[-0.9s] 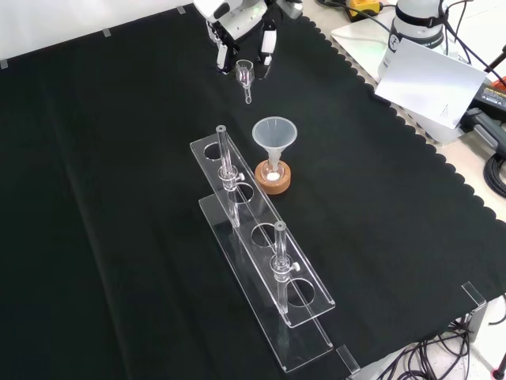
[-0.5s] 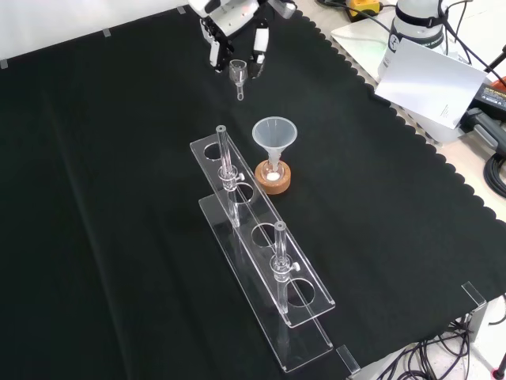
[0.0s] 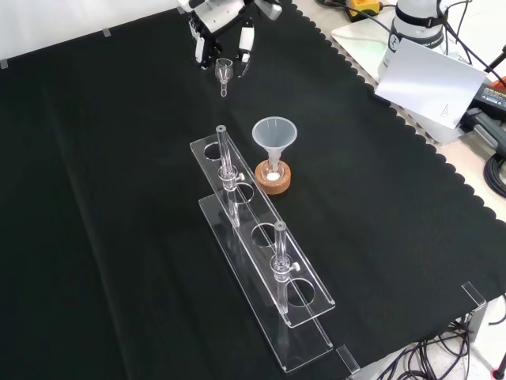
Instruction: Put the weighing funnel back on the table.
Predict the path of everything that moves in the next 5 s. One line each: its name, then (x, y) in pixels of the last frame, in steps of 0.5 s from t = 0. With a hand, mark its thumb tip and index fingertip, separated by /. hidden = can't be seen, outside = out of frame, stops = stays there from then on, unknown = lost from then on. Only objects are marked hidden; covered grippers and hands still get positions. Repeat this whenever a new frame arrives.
clear glass weighing funnel: (224, 74) (214, 82) (202, 97) (192, 111) (190, 122) (189, 131) (190, 134) (192, 138) (189, 140) stops
white robot hand: (239, 75)/(211, 65) (229, 83)/(202, 74) (217, 97)/(191, 89) (207, 111)/(181, 103) (204, 121)/(179, 114) (203, 130)/(178, 123) (204, 133)/(179, 126) (205, 136)/(181, 129) (203, 137)/(175, 134) (202, 136)/(166, 136) (201, 127)/(158, 128)

